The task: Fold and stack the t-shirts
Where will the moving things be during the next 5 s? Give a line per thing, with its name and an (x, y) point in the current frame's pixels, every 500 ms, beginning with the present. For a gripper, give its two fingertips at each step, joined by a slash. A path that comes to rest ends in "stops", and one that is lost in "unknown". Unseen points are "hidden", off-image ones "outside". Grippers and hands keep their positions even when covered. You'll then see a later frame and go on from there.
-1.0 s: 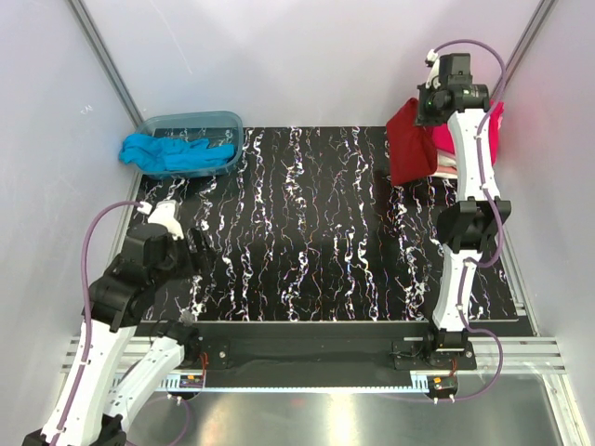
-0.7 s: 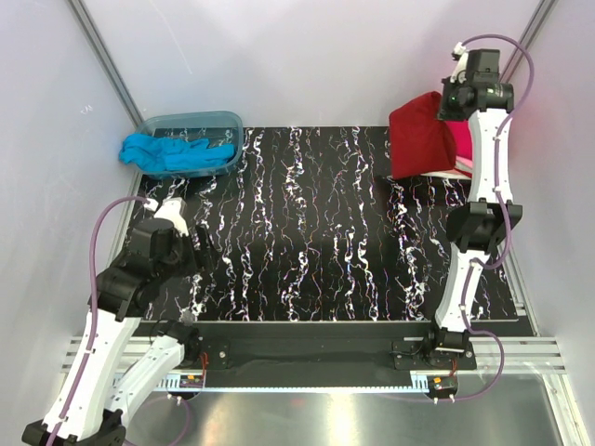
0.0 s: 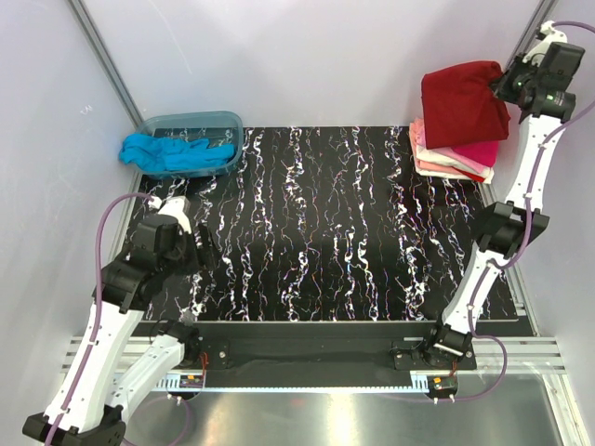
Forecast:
dark red folded t-shirt: (463, 105) (465, 107) (462, 115) (462, 119) stops
robot's right gripper: (493, 85)/(493, 85) (497, 75)/(497, 75) (500, 96)/(500, 96) (493, 117)/(493, 117) (486, 115)/(506, 133) (579, 59)/outside (541, 45)/(543, 48) (476, 103)/(476, 103) (497, 105)/(497, 105) (498, 99)/(517, 108) (518, 92)/(542, 108)

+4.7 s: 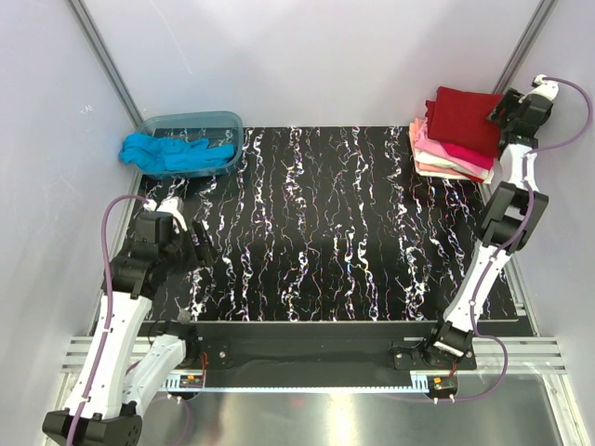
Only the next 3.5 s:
robot's left gripper: (191, 260)/(216, 253) (190, 259)/(214, 252) (189, 259)/(214, 252) (177, 235)/(205, 224) (178, 219)/(206, 213) (193, 213)/(218, 213) stops
robot's right gripper: (499, 108)/(520, 117) (560, 59)/(583, 85) (412, 173)/(432, 189) (372, 234)/(393, 244) (385, 234)/(409, 241) (394, 220)/(421, 228) (401, 217)/(430, 228) (407, 219)/(438, 225)

